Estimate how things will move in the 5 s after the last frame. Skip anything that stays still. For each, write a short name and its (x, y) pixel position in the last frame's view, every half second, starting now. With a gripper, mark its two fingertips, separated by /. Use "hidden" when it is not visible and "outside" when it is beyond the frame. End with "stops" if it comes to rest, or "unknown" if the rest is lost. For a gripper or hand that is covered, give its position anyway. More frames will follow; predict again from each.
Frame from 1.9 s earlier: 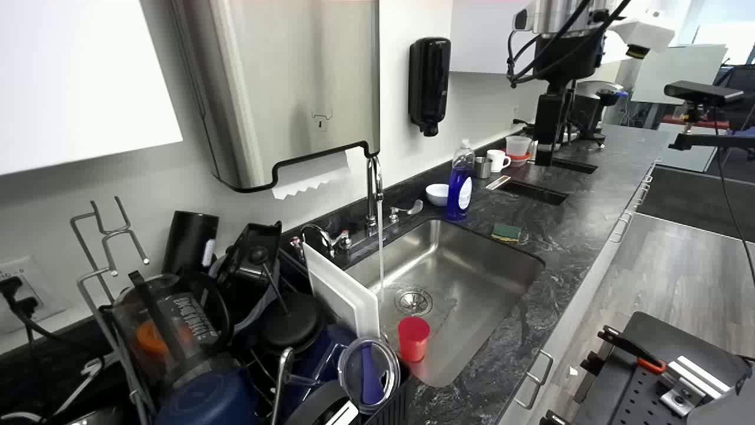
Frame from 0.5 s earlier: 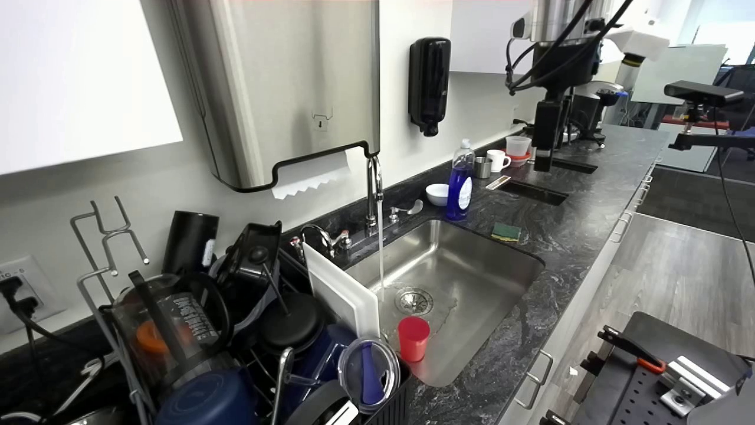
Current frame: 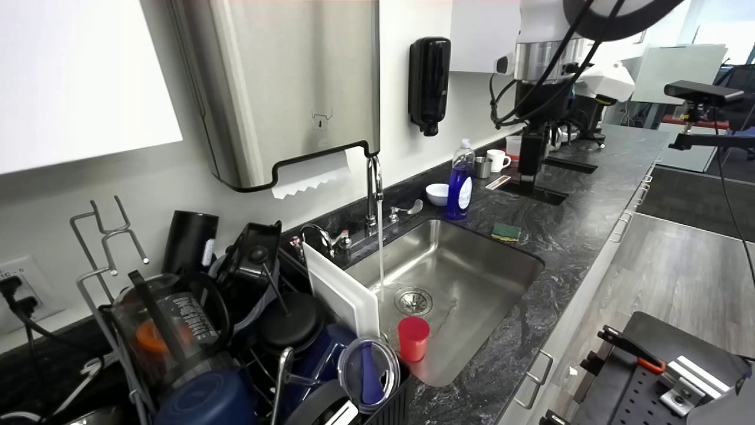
gripper: (532, 170)/(526, 191) (509, 191)/(506, 211) (481, 195)/(477, 213) (458, 194)/(454, 210) (457, 194)/(454, 210) (458, 192)/(456, 209) (458, 196)/(460, 212) (448, 202)/(451, 217) (432, 202)/(435, 216) (426, 204)/(428, 217) (425, 205)/(428, 218)

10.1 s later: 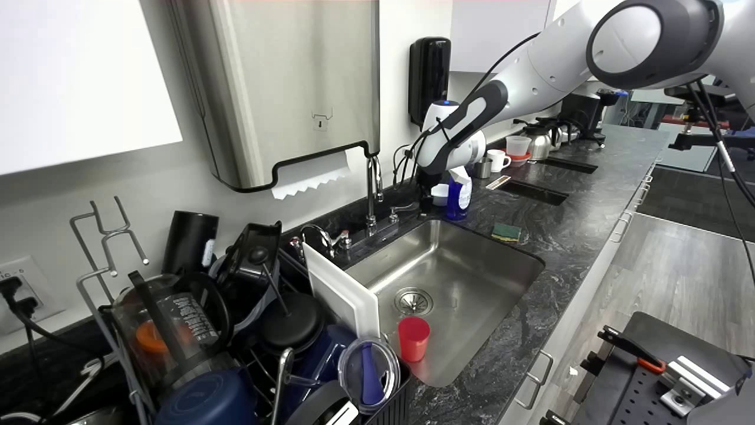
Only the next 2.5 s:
gripper: (417, 201)/(421, 219) (418, 200)/(421, 218) (426, 193)/(426, 211) (438, 196)/(434, 214) (450, 196)/(444, 214) (464, 191)/(457, 211)

